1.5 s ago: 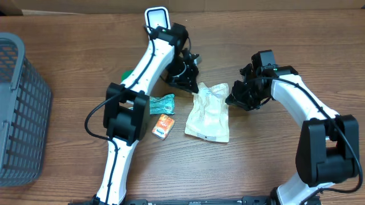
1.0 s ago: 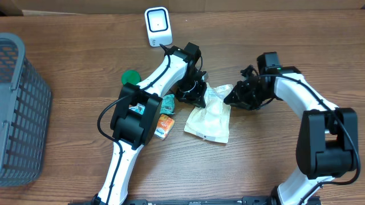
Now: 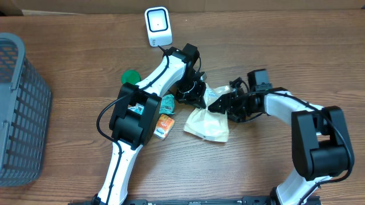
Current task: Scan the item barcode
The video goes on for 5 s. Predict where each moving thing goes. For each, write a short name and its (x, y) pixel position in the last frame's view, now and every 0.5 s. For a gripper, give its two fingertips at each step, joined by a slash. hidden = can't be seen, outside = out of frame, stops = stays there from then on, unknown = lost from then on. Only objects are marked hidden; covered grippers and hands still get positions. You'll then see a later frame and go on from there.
cream and brown snack pouch: (208, 114) (224, 120) (240, 126) (243, 128) (237, 127) (232, 126) (230, 125) (230, 126) (227, 127) stops
robot's left gripper: (201, 107)/(201, 107) (196, 106)/(207, 105) (174, 82)/(197, 79) (172, 80)/(195, 79) (171, 80)/(194, 78) (192, 84)/(193, 84) (210, 84)/(210, 84) (217, 104)/(218, 104) (215, 112)/(215, 112) stops
robot's right gripper: (209, 109)/(216, 113) (215, 109)/(215, 109) (241, 106)/(241, 106) (248, 119)/(248, 119) (204, 121)/(219, 119) (239, 93)/(256, 99) (243, 111)/(257, 118) (241, 116)/(253, 122) (239, 118)/(250, 124) (232, 130)/(234, 132) (235, 116)/(235, 116)

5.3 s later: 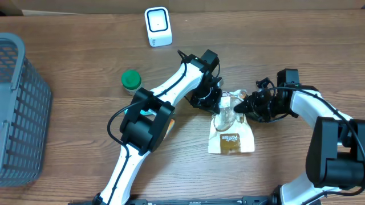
cream and brown snack pouch: (231, 123) (229, 127) (228, 128) (229, 119) (230, 110) (223, 111) (214, 114) (210, 114) (209, 112) (211, 100) (221, 44)
robot's left gripper: (216, 112)/(216, 112) (216, 112)/(216, 112) (216, 112)/(216, 112) (214, 112)/(214, 112) (191, 57)/(193, 57) (107, 30)/(117, 27) (79, 35)/(107, 26) (61, 38)/(92, 30) (51, 38)/(85, 33) stops
robot's right gripper: (235, 110)/(238, 112) (235, 120)/(248, 128) (226, 119)/(234, 125) (229, 125)/(229, 125) (231, 111)/(232, 111) (222, 114)/(223, 114) (215, 114)/(215, 114) (210, 112)/(210, 112) (210, 111)/(210, 111) (211, 104)/(211, 104) (224, 43)/(224, 43)

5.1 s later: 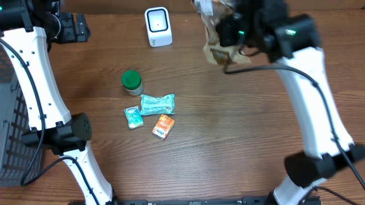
cream and brown snack pouch: (224, 31) (201, 7) (181, 13) (173, 18) (174, 19) (175, 20) (191, 12) (224, 18) (260, 41) (276, 65) (282, 84)
robot's right gripper: (220, 32)/(220, 32) outside (173, 11)/(173, 11) (173, 17)/(173, 17) (174, 17)/(174, 17) (175, 16)/(175, 16) (182, 10)/(182, 10) (224, 17)/(224, 17) (275, 42)/(275, 42) (278, 70)/(278, 70) (293, 78)/(293, 78)

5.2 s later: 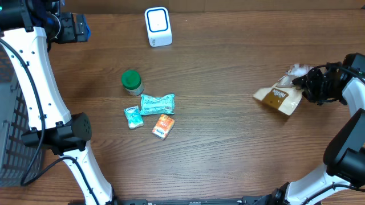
small orange packet: (163, 126) (163, 126) (163, 126) (163, 126) (163, 126) hidden hidden (178, 107) stops
robot's right gripper: (294, 81)/(298, 88) (298, 75)/(315, 96) (243, 83)/(258, 91) (186, 115)/(191, 116) (147, 127)/(147, 127) (152, 137)/(152, 137) (175, 123)/(175, 123) (184, 117)/(184, 117) (184, 104)/(193, 105) (181, 111)/(188, 112) (183, 114)/(183, 114)

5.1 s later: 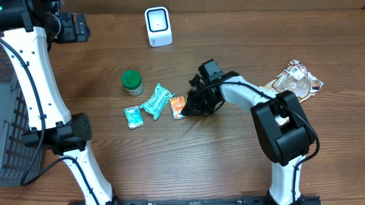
small orange packet: (179, 108) (182, 96) (198, 68) (204, 56) (205, 56) (211, 70) (207, 34) hidden (168, 14) hidden hidden
robot's right gripper: (183, 114)/(183, 114) (187, 102)/(187, 102) (204, 73)/(204, 73) (208, 65)/(208, 65) (208, 65)/(208, 65) (213, 82)/(213, 82) (212, 35)/(212, 35) (201, 9)/(201, 9) (177, 13)/(177, 13) (165, 20)/(165, 20) (163, 21)/(163, 21)

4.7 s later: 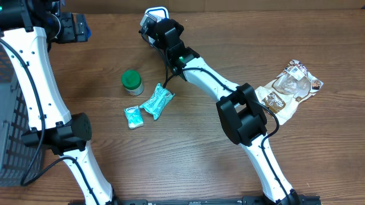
small orange packet: hidden hidden hidden (220, 31) (237, 56) (258, 87) (279, 118) (282, 127) stops
robot's right gripper: (163, 22)/(163, 22) (163, 21)/(163, 21) (168, 18)/(168, 18) (213, 37)/(214, 37) (266, 74)/(267, 74) (283, 98)/(283, 98) (280, 102)/(290, 110) (262, 86)/(276, 93) (204, 90)/(224, 91) (185, 95)/(203, 95) (158, 102)/(173, 103)

